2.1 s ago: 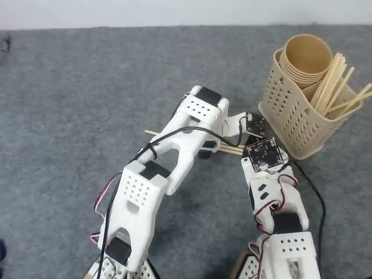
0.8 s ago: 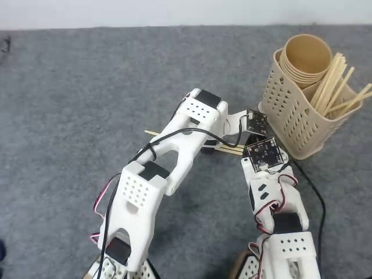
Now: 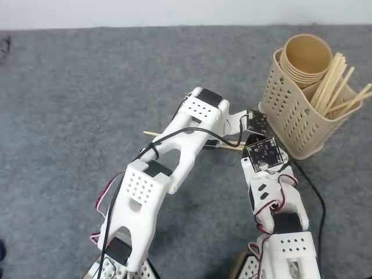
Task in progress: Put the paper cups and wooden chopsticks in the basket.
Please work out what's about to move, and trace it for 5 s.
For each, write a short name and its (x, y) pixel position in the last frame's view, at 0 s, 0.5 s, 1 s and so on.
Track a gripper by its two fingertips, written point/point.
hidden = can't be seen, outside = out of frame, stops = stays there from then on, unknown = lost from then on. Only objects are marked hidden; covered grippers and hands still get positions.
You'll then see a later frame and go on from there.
wooden chopstick: (220, 141) (222, 131) (224, 120) (236, 98) (276, 60) (306, 43) (327, 44) (339, 55) (341, 66) (344, 78) (331, 105)
wooden chopstick: (194, 141) (195, 131) (197, 121) (216, 102) (263, 67) (247, 150) (240, 186) (240, 189) stops
bundle of wooden chopsticks: (327, 94) (327, 94) (327, 94) (324, 94) (319, 94) (323, 93) (324, 92) (324, 92) hidden hidden hidden
left gripper: (209, 139)/(208, 145) (212, 129)/(211, 135) (214, 119)/(214, 125) (236, 94)/(237, 99) (284, 48)/(288, 52) (317, 31)/(322, 35) (345, 23)/(351, 27) (366, 21)/(371, 28) (368, 27)/(371, 43) (371, 33)/(371, 57) (371, 36)/(371, 67)
right gripper: (251, 135)/(255, 134) (252, 135)/(256, 134) (253, 134)/(257, 134) (269, 131)/(274, 131) stops

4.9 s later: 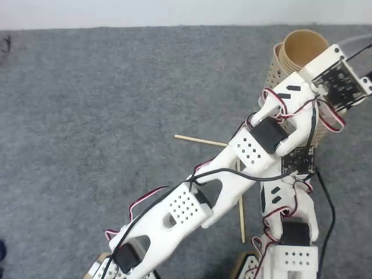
wooden chopstick: (334, 102) (322, 115) stops
wooden chopstick: (240, 189) (240, 189) (240, 189) (240, 189) (240, 189) (240, 189) (240, 189) (240, 189) (240, 189) (247, 164) (255, 131)
left gripper: (371, 36)/(371, 67) (356, 36)/(359, 63) (276, 41)/(290, 63) (195, 57)/(213, 71) (115, 73)/(136, 80) (93, 99)/(115, 101) (95, 129)/(117, 129) (96, 143)/(119, 142) (96, 147)/(120, 145) (97, 150)/(122, 148) (98, 152)/(125, 152)
right gripper: (271, 129)/(276, 128) (270, 129)/(275, 128) (268, 130)/(274, 129) (258, 136)/(273, 130) (247, 141)/(271, 130) (240, 148)/(266, 135) (235, 154)/(259, 144) (233, 159)/(252, 152) (235, 164)/(245, 161) (241, 142)/(248, 140) (248, 114)/(253, 112)

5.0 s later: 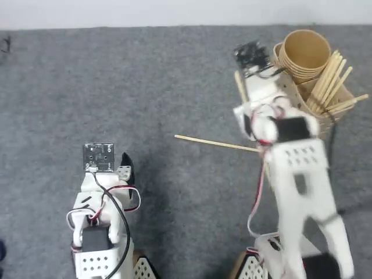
wooden chopstick: (255, 131) (327, 65) (348, 53) hidden (323, 113) (323, 113) (323, 113) (323, 113) hidden hidden hidden
wooden chopstick: (224, 144) (224, 144) (224, 144) (224, 144) (224, 144) (224, 144) (225, 145) (226, 145) hidden (337, 49) (319, 92)
right gripper: (248, 114)/(253, 112) (324, 9)/(332, 8) (349, 32)/(356, 33) (316, 43)/(357, 42) (227, 115)/(246, 100) (221, 149)/(231, 134) (223, 148)/(228, 140) (244, 110)/(248, 106) (292, 17)/(299, 16) (337, 33)/(344, 34) (327, 55)/(357, 59)

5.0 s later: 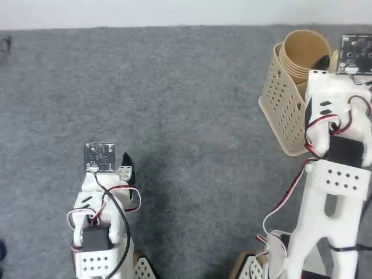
wooden chopstick: (319, 92) (317, 93) (317, 93) hidden hidden hidden (317, 90) hidden (223, 106) (220, 111) (218, 115)
beige perforated basket: (305, 101) (305, 101) (305, 101) (305, 101) (305, 101) (305, 101) (285, 101) (238, 115) (209, 129) (206, 130) (202, 132)
stack of brown paper cups: (304, 59) (304, 59) (304, 59) (304, 59) (304, 59) (304, 59) (282, 56) (225, 72) (184, 94) (182, 101) (179, 108)
bundle of wooden chopsticks: (324, 92) (324, 92) (324, 92) hidden hidden (324, 92) (304, 90) (256, 96) (227, 106) (224, 111) (222, 115)
right gripper: (327, 55)/(357, 59) (304, 79)/(331, 75) (298, 88)/(321, 81) (303, 88)/(325, 81) (303, 92)/(321, 86) (300, 99)/(312, 93) (282, 101)/(290, 95) (240, 113)/(246, 105) (216, 124)/(219, 116) (214, 131)/(217, 121) (212, 139)/(215, 126)

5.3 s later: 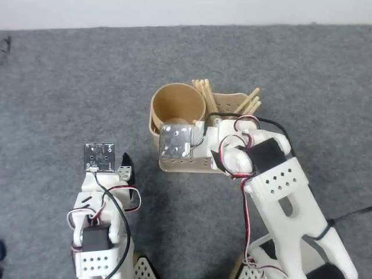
left gripper: (99, 152)/(126, 152) (99, 152)/(126, 152) (99, 152)/(126, 152) (99, 152)/(126, 152) (106, 163)/(129, 164) (114, 174)/(132, 177) (110, 182)/(124, 182) (112, 182)/(126, 183) stops
right gripper: (212, 143)/(213, 130) (238, 142)/(241, 133) (264, 142)/(269, 137) (290, 141)/(296, 141) (279, 160)/(285, 159) (267, 179)/(274, 178) (272, 192)/(277, 192) (266, 193)/(272, 192) stops

